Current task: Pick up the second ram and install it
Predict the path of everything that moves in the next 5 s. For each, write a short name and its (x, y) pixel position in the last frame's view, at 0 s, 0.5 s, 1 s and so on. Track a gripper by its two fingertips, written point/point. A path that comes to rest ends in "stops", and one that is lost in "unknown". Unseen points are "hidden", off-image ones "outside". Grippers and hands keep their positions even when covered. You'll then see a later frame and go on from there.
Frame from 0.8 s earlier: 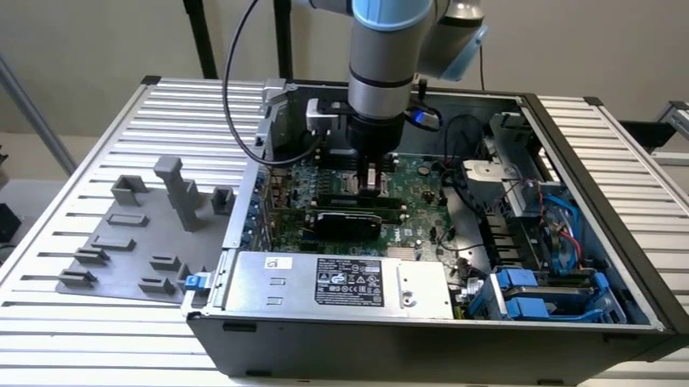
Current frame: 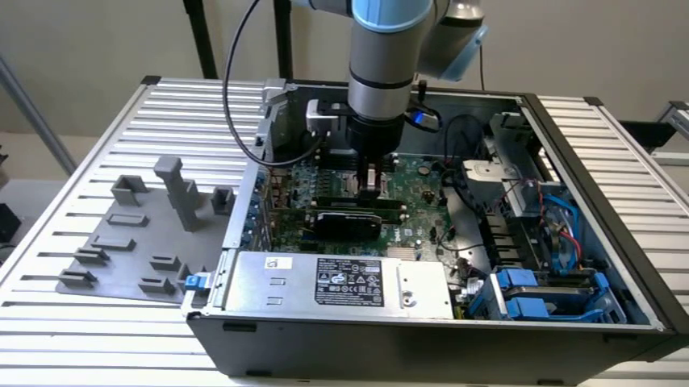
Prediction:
gripper: (364, 179)/(366, 218) (365, 173)/(366, 212) (365, 180)/(365, 202) (364, 193)/(364, 193) (364, 193)/(364, 193) (364, 194)/(364, 194) (363, 196)/(363, 196) (363, 198)/(363, 198) (362, 202)/(362, 202) (363, 196)/(363, 196) (363, 192)/(363, 192)

